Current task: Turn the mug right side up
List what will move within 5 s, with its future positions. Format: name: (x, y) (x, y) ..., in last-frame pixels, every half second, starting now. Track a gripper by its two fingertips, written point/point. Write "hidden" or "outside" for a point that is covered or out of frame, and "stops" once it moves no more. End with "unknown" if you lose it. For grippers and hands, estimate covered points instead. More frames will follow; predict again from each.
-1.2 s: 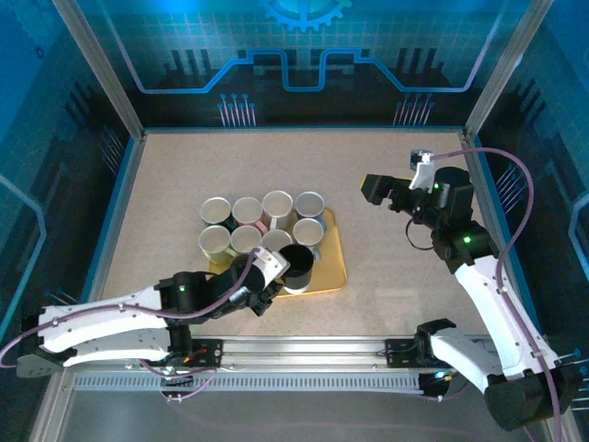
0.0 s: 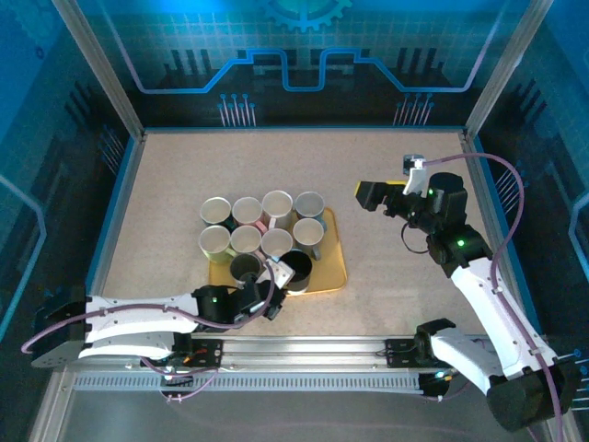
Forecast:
robot's left gripper: (281, 281)/(283, 283) (279, 279)/(285, 284) (274, 275)/(287, 284) (265, 240)/(296, 259) (236, 224)/(270, 235) (234, 235)/(266, 243) (233, 242)/(264, 248) (234, 245)/(264, 251) (232, 244)/(262, 250) (209, 234)/(243, 234) (150, 235)/(179, 214)
robot's right gripper: (358, 185)/(383, 186) (358, 184)/(382, 184) (357, 184)/(382, 184) (345, 190)/(374, 186) (324, 243)/(348, 228) (314, 274)/(333, 262) (314, 275)/(333, 264) (317, 295)/(318, 295) (302, 294)/(302, 294) (312, 279)/(312, 279) (360, 227)/(369, 227)

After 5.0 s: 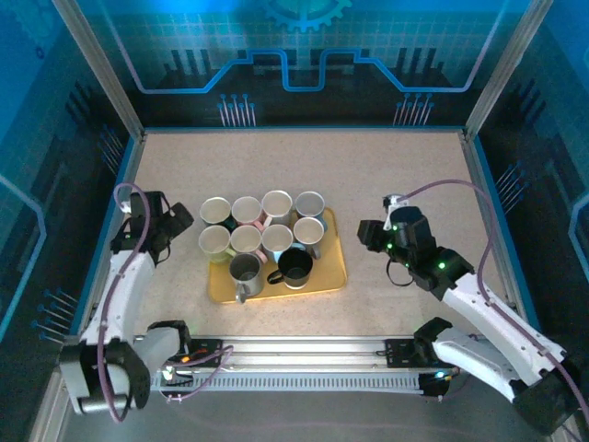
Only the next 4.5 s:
black mug with white base: (294, 267) (294, 267) (294, 267) (294, 267) (301, 269) (310, 269) (318, 270) stops
yellow tray: (275, 255) (275, 255) (275, 255) (275, 255) (283, 255) (291, 255) (299, 256) stops
dark green mug: (218, 215) (218, 215) (218, 215) (218, 215) (226, 215) (236, 213) (246, 212) stops
pink mug: (248, 215) (248, 215) (248, 215) (248, 215) (257, 215) (266, 214) (276, 214) stops
tall white mug: (277, 209) (277, 209) (277, 209) (277, 209) (285, 210) (295, 210) (305, 211) stops
blue-gray mug: (310, 209) (310, 209) (310, 209) (310, 209) (318, 210) (328, 211) (338, 212) stops
light green mug: (216, 244) (216, 244) (216, 244) (216, 244) (225, 242) (234, 241) (243, 240) stops
pale pink mug: (248, 244) (248, 244) (248, 244) (248, 244) (255, 243) (264, 243) (273, 242) stops
light blue mug: (278, 243) (278, 243) (278, 243) (278, 243) (285, 243) (295, 244) (305, 244) stops
gray mug with white interior: (308, 236) (308, 236) (308, 236) (308, 236) (316, 238) (325, 238) (335, 239) stops
tall gray mug: (246, 274) (246, 274) (246, 274) (246, 274) (253, 274) (262, 274) (271, 274) stops
robot's left gripper: (150, 235)/(179, 214) (160, 245)/(180, 220) (164, 248)/(183, 222) (165, 248)/(184, 223) (165, 239)/(185, 214) (176, 223)/(202, 208) (187, 210)/(217, 208) (182, 205)/(213, 200) (183, 206)/(214, 202) (191, 205)/(221, 204)
robot's right gripper: (361, 226)/(370, 227) (348, 236)/(362, 238) (334, 241)/(345, 240) (338, 239)/(342, 239) (349, 241)/(351, 241) (367, 225)/(391, 227) (395, 217)/(419, 218) (385, 216)/(412, 213) (383, 207)/(415, 204) (382, 207)/(414, 204)

